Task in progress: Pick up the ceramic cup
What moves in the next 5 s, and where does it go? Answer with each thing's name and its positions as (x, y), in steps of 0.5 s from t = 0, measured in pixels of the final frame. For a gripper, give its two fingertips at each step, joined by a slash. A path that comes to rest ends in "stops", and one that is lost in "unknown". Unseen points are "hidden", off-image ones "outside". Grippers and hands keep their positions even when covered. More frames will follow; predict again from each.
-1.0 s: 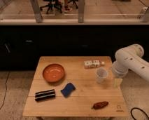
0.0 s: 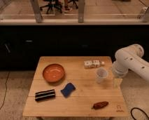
robot's right gripper: (116, 86)/(111, 69) (116, 86)/(111, 69) (116, 86)/(111, 69) (113, 85)/(107, 69) (112, 86)/(106, 71) (111, 86)/(104, 71) (110, 86)/(104, 71) (109, 82)/(104, 73) (107, 79)/(104, 75) (106, 76)/(106, 75) (106, 74)/(106, 73)

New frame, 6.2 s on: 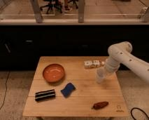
translucent white cup: (101, 75) (101, 75) (101, 75) (101, 75) (101, 75) (101, 76) (101, 76) (101, 77) (100, 78) (99, 78) (98, 78)
robot's right gripper: (110, 80)/(103, 68) (111, 82)/(102, 68) (111, 83)/(102, 69) (108, 87)/(99, 73) (107, 89)/(97, 75) (107, 89)/(98, 75) (106, 88)/(98, 75) (105, 88)/(98, 75) (102, 84)/(100, 79) (101, 82)/(101, 81) (101, 81)/(101, 81)

